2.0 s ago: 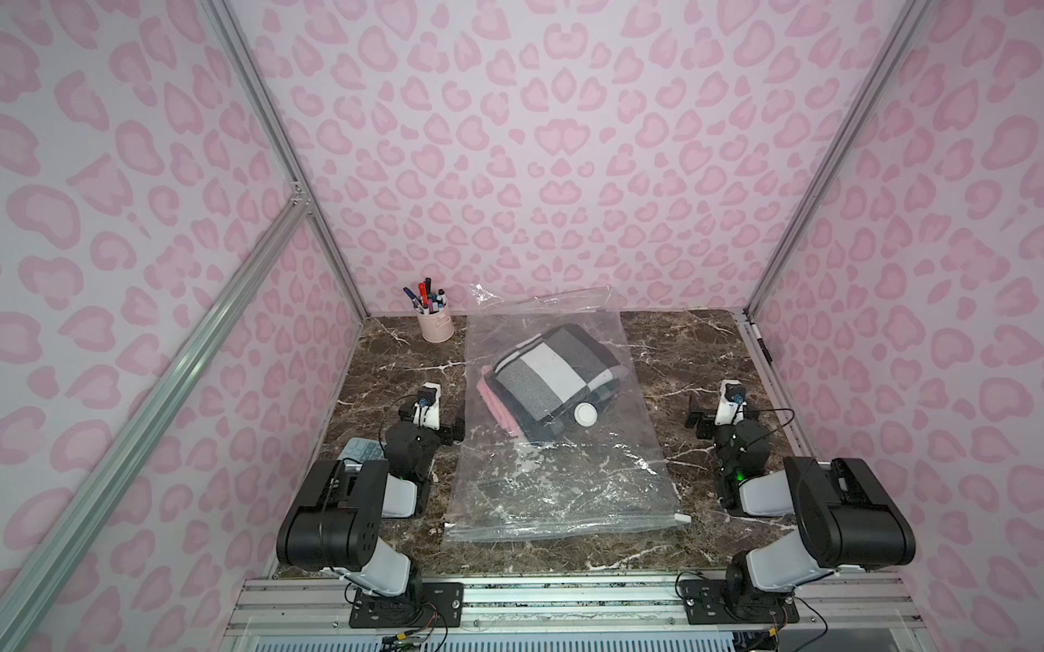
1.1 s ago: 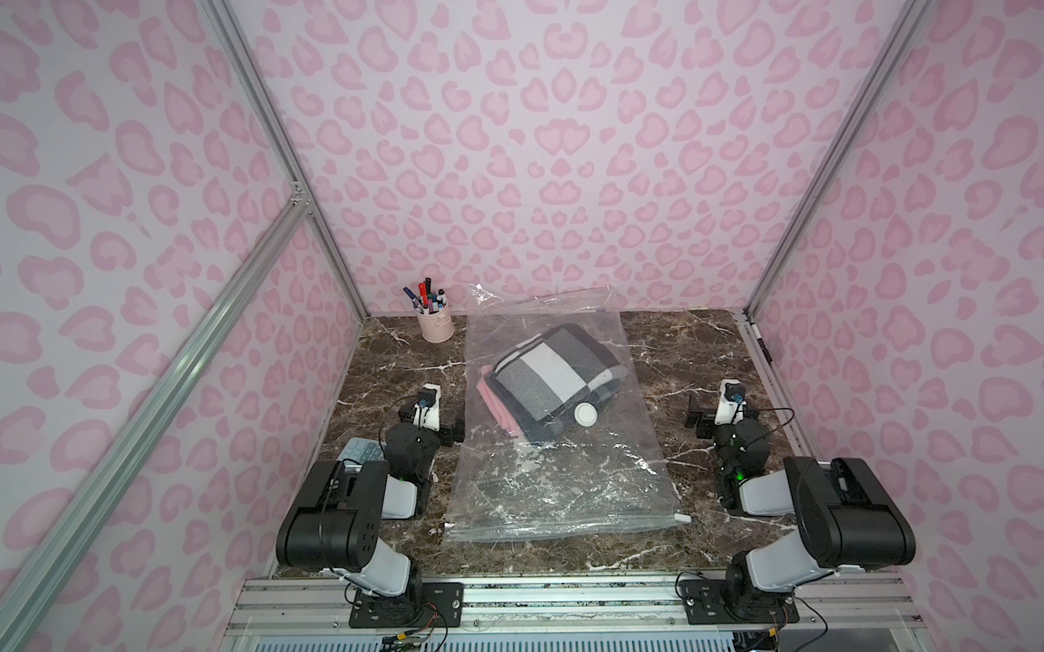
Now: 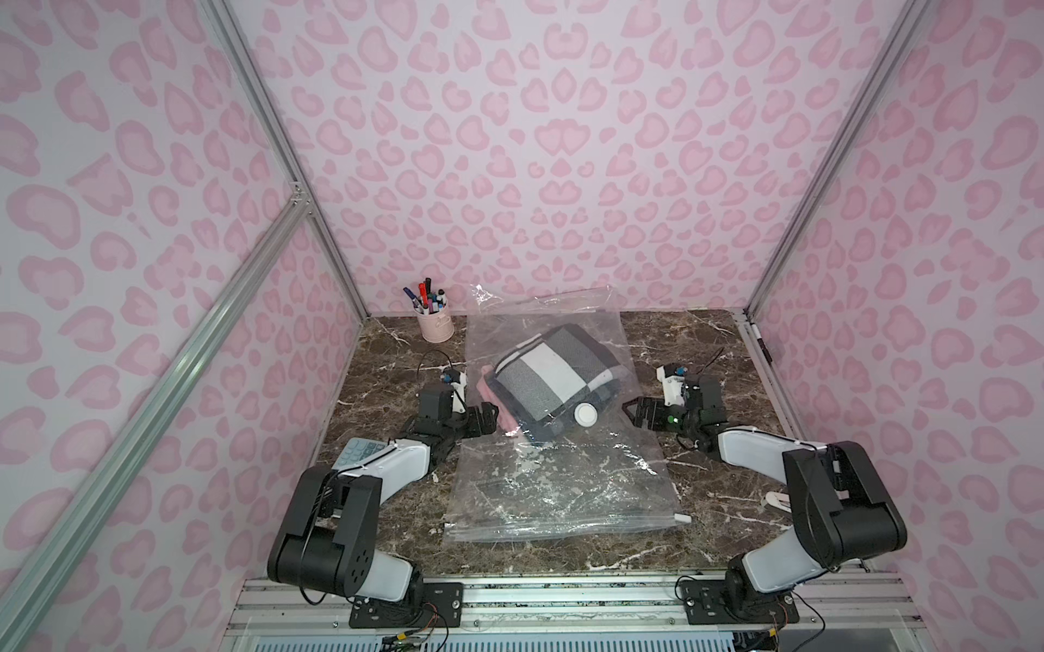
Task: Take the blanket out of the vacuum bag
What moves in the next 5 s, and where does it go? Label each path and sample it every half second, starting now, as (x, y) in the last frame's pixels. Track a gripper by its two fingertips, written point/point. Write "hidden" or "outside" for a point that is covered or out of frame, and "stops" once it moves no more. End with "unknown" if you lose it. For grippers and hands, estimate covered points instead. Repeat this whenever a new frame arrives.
clear plastic vacuum bag: (555, 424) (553, 422) (553, 422) (553, 422) (555, 422) (555, 424) (538, 435) (504, 421) stops
grey, white and black plaid blanket: (553, 377) (553, 377) (553, 377) (553, 377) (554, 378) (553, 388) (537, 406) (486, 390) stops
pink blanket: (530, 393) (530, 393) (530, 393) (530, 393) (531, 395) (532, 410) (524, 438) (476, 422) stops
robot's left gripper: (464, 414)/(498, 410) (488, 420)/(491, 419) (496, 462)/(497, 462) (446, 453)/(485, 447) (470, 443)/(492, 440) (510, 459)/(511, 459) (536, 503)/(537, 503) (481, 468)/(495, 465) (516, 439)/(551, 449) (609, 467)/(632, 501) (593, 452)/(609, 481)
robot's right gripper: (624, 406)/(653, 409) (620, 414)/(626, 415) (617, 398)/(618, 398) (613, 409)/(639, 409) (622, 415)/(646, 417) (621, 418)/(622, 418) (597, 389)/(597, 389) (543, 357)/(544, 357) (612, 303)/(644, 295) (712, 392)/(749, 406) (709, 404)/(743, 419)

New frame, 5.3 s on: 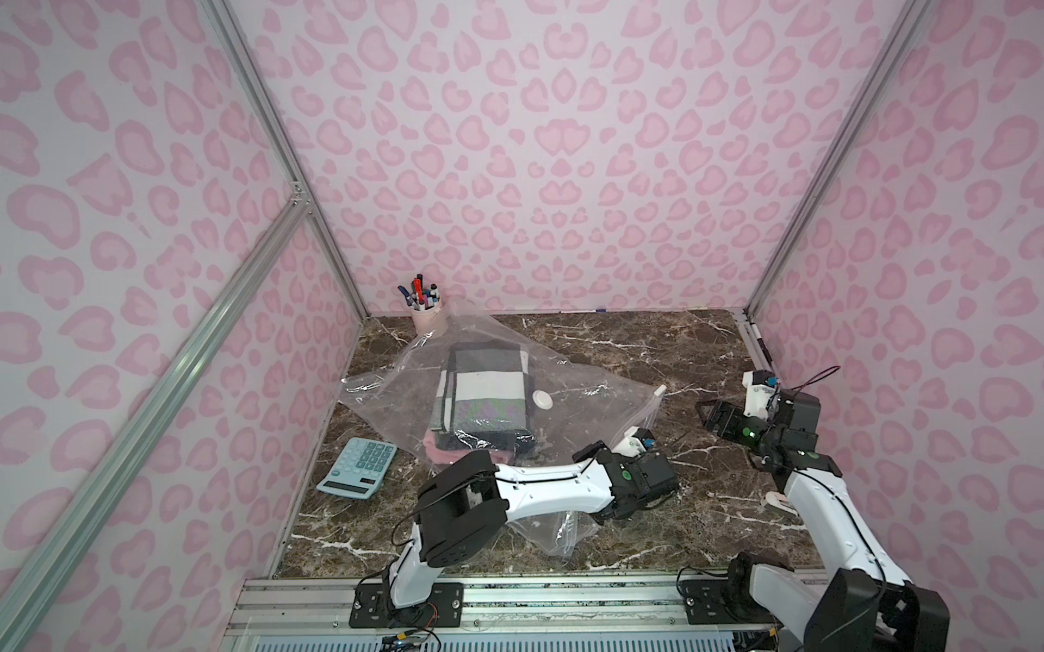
clear plastic vacuum bag: (507, 424) (498, 406) (489, 401) (483, 401) (479, 401) (478, 401) (478, 400) (475, 398) stops
robot's left gripper: (588, 446)/(589, 447) (567, 379)/(568, 379) (563, 363)/(564, 364) (556, 369)/(557, 369) (546, 381)/(548, 381) (544, 383)/(546, 384) (544, 384)/(545, 384) (547, 385)/(549, 385) (544, 385)/(545, 385) (542, 383)/(543, 383) (544, 372)/(546, 372)
robot's right gripper: (697, 404)/(726, 414) (639, 408)/(664, 405) (581, 410)/(601, 405) (545, 421)/(563, 419) (522, 410)/(536, 407) (517, 410)/(529, 407) (510, 404)/(521, 402) (505, 405)/(514, 403) (495, 395)/(502, 394) (494, 398)/(495, 398) (509, 407)/(510, 407)

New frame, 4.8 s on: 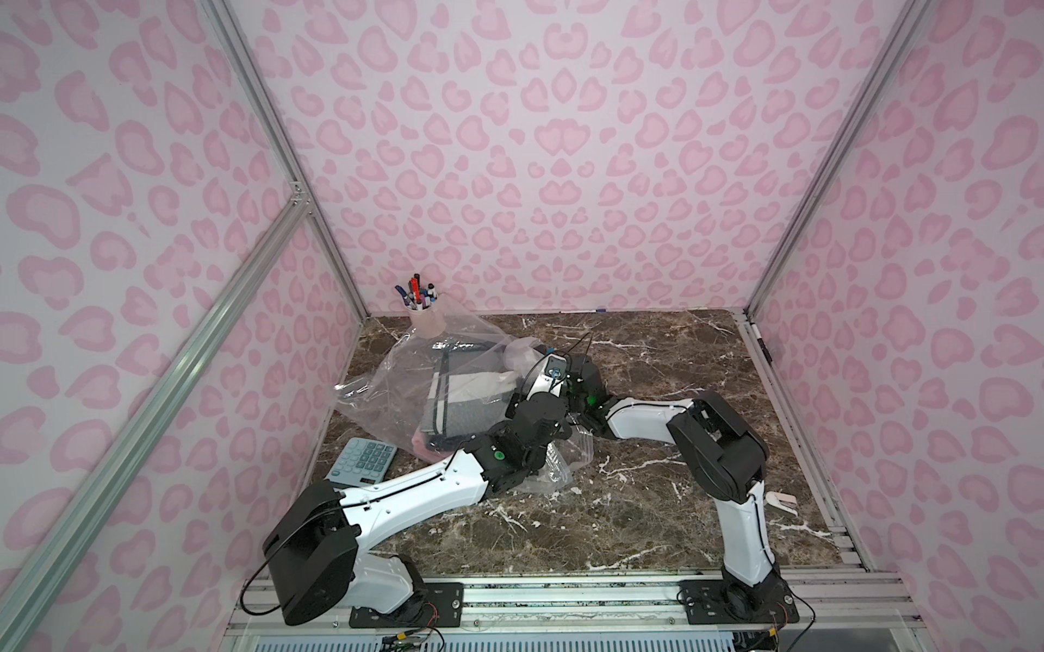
clear plastic vacuum bag: (467, 396) (472, 401) (476, 405) (490, 408) (516, 409) (540, 406) (563, 406) (579, 403) (592, 412) (584, 425) (542, 424)
grey, white and black plaid blanket: (478, 390) (490, 399) (506, 407) (526, 411) (550, 406) (571, 396) (589, 396) (597, 396) (584, 388) (628, 323) (696, 362)
black and white houndstooth blanket: hidden hidden hidden hidden hidden (546, 434) (564, 437) (587, 434) (594, 443) (594, 447) (567, 454)
pink blanket: (467, 422) (478, 432) (493, 441) (507, 448) (519, 453) (533, 455) (546, 453) (551, 443) (556, 450) (555, 460) (539, 483)
robot's left gripper: (542, 378)/(543, 378) (545, 365)/(546, 365) (528, 358)/(529, 358) (524, 351)/(525, 352) (521, 353)/(522, 353) (521, 358)/(522, 358) (555, 357)/(556, 358) (608, 371)/(608, 372) (599, 389)/(600, 389) (577, 395)/(578, 395) (531, 415)/(532, 414)
robot's right gripper: (503, 398)/(504, 398) (513, 403)/(515, 403) (528, 412)/(530, 412) (541, 399)/(542, 399) (558, 377)/(560, 377) (582, 339)/(583, 339) (587, 345)/(588, 345) (575, 362)/(577, 363) (584, 334)/(585, 333) (662, 274)/(663, 273) (696, 322)/(699, 323)

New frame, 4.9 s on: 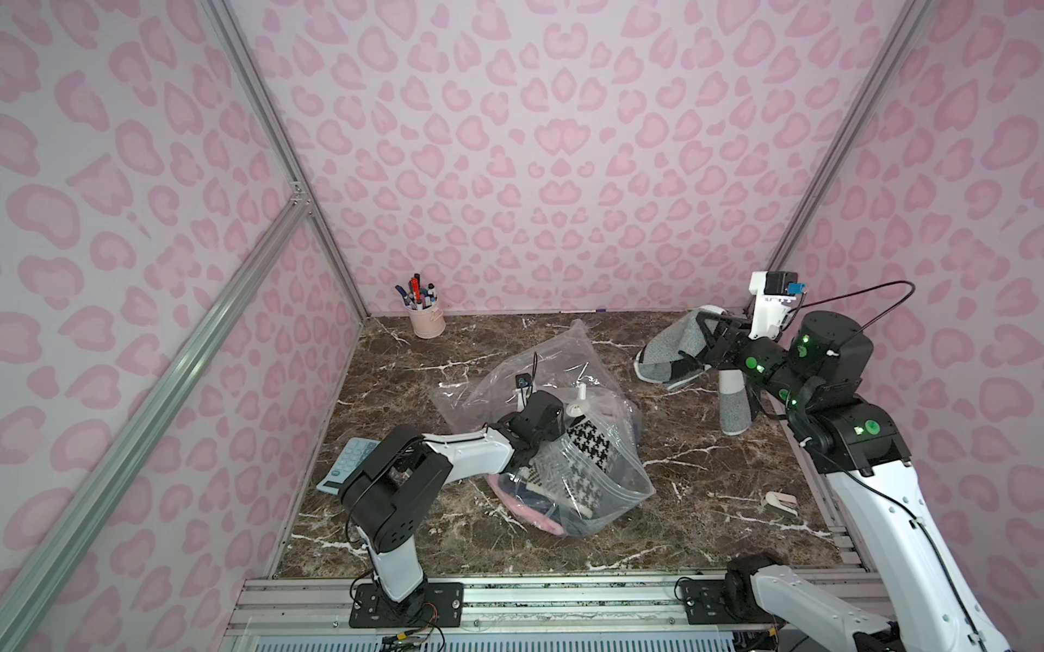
clear plastic vacuum bag: (551, 425) (506, 419) (489, 417) stops
grey, white and black plaid blanket: (698, 359) (688, 374) (674, 405) (658, 416) (657, 411) (659, 411) (659, 411) (659, 411) (659, 411) (651, 409) (654, 366)
black and white houndstooth blanket: (574, 460) (537, 432) (524, 421) stops
pink blanket: (545, 487) (518, 468) (508, 461) stops
robot's left gripper: (540, 415)/(541, 415) (473, 406)/(474, 405) (459, 398)/(460, 398) (459, 397)/(460, 396) (464, 383)/(465, 383) (474, 385)/(475, 385) stops
robot's right gripper: (698, 315)/(701, 315) (691, 348)/(694, 349) (691, 357)/(694, 358) (619, 403)/(621, 404) (633, 385)/(659, 393) (677, 417)/(706, 438) (679, 422)/(705, 443) (695, 416)/(725, 435) (692, 415)/(714, 428) (691, 416)/(694, 418) (681, 336)/(684, 337)

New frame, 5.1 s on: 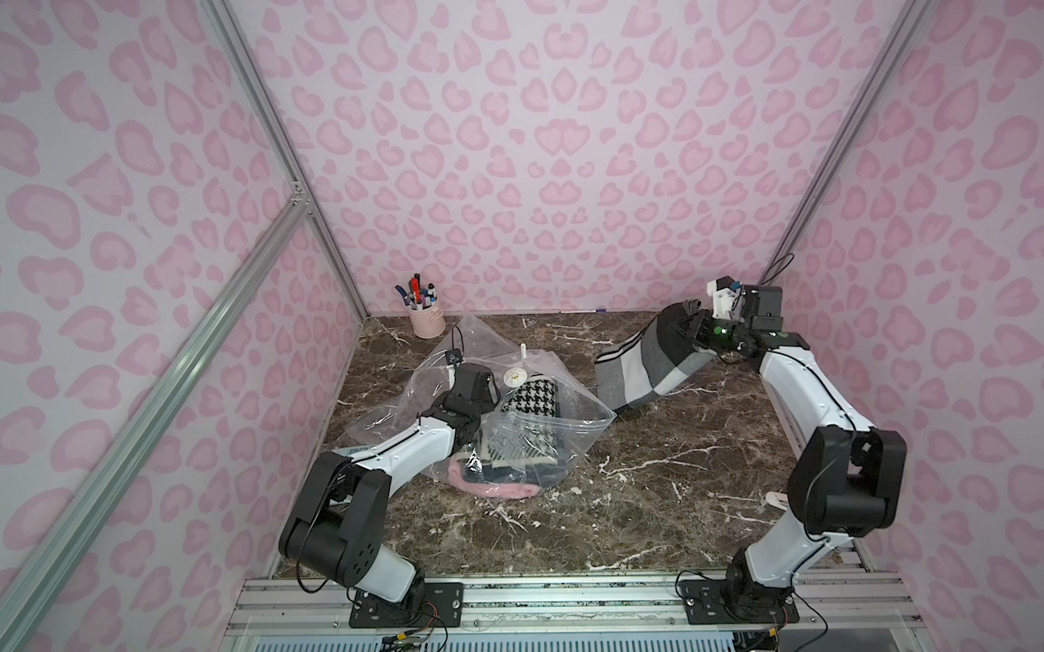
grey, white and black plaid blanket: (654, 357) (646, 319) (671, 338) (662, 314) (650, 304) (663, 347) (674, 362) (685, 371) (684, 373) (679, 362) (679, 360)
robot's left gripper: (469, 390)/(470, 389) (468, 385)/(469, 385) (470, 384)/(471, 384) (469, 381)/(470, 381) (467, 380)/(468, 379) (470, 380)/(471, 380) (478, 376)/(479, 376) (483, 376)/(484, 375) stops
robot's right gripper: (675, 323)/(678, 325) (675, 293)/(677, 294) (719, 343)/(721, 345) (670, 271)/(673, 272) (651, 239)/(652, 241) (690, 318)/(692, 320) (732, 374)/(735, 377) (723, 336)/(749, 347) (679, 367)/(697, 379) (676, 356)/(693, 365) (682, 346)/(700, 357)

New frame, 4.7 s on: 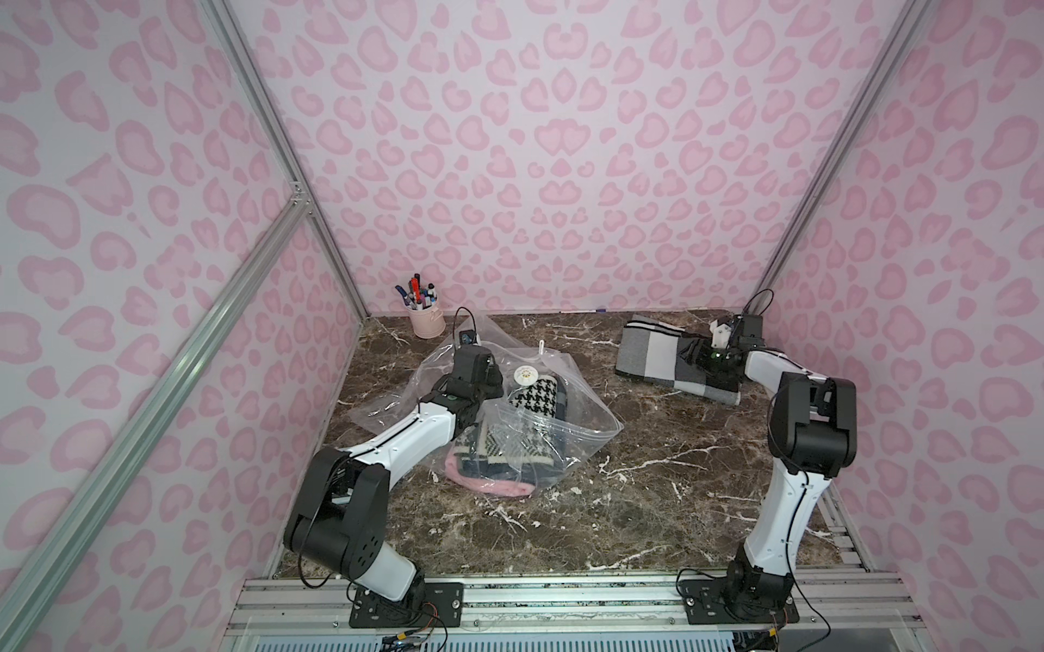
robot's left gripper: (486, 373)/(487, 373) (493, 371)/(494, 371) (504, 361)/(505, 361) (517, 365)/(518, 366) (520, 373)/(521, 373) (511, 365)/(512, 365) (509, 362)/(510, 362) (510, 364)/(511, 364) stops
robot's right gripper: (679, 354)/(696, 364) (677, 369)/(694, 382) (678, 322)/(697, 330) (632, 384)/(649, 387) (576, 400)/(592, 401) (539, 426)/(558, 426) (541, 431)/(560, 430) (539, 430)/(555, 429) (533, 429)/(548, 428) (528, 424)/(534, 424) (523, 409)/(525, 409)

